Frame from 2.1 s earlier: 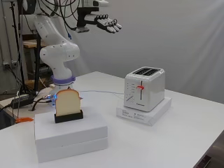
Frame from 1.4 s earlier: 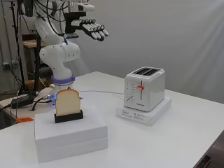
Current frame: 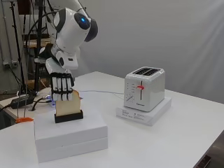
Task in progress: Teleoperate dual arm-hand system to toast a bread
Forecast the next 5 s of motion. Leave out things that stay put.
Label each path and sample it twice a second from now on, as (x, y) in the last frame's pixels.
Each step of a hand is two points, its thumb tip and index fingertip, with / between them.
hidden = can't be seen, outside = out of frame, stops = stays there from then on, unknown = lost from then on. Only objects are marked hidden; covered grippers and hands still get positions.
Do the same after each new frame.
slice of bread: (68, 104) (68, 105) (107, 76) (124, 71) (141, 66) (155, 62) (155, 66) (155, 69) (156, 68) stops
five-fingered robot hand: (72, 88)/(70, 99) (70, 99)/(67, 107) (110, 68)/(115, 64) (126, 63)/(133, 61) (143, 59)/(151, 58) (156, 56)/(166, 57) (157, 60)/(169, 59) (158, 59)/(170, 58) (157, 48)/(169, 51) (158, 42)/(169, 49) (162, 54)/(174, 65)

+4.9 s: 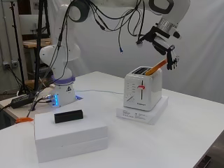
slice of bread: (156, 67) (156, 67) (156, 67) (156, 67) (156, 67) (155, 68) (156, 67) (162, 63) (165, 56) (157, 56) (154, 57)
five-fingered robot hand: (163, 54)/(176, 65) (157, 55)/(169, 65) (158, 55)/(171, 66) (159, 56)/(173, 67) (160, 56)/(175, 69) (158, 62)/(172, 67) (156, 63)/(170, 63) (155, 57)/(169, 56) (156, 50)/(166, 49) (152, 49)/(164, 50) (149, 50)/(164, 51)

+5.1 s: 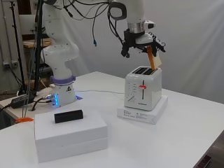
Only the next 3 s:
slice of bread: (154, 57) (149, 59) (149, 62) (150, 69) (150, 74) (150, 77) (150, 80)
red toaster lever: (142, 87) (142, 87) (142, 87) (142, 87) (142, 89) (142, 93) (142, 96)
five-fingered robot hand: (149, 51)/(164, 51) (144, 52)/(158, 54) (147, 55)/(160, 58) (149, 61)/(166, 62) (149, 71)/(167, 72) (144, 87)/(159, 92) (140, 102)/(151, 111)

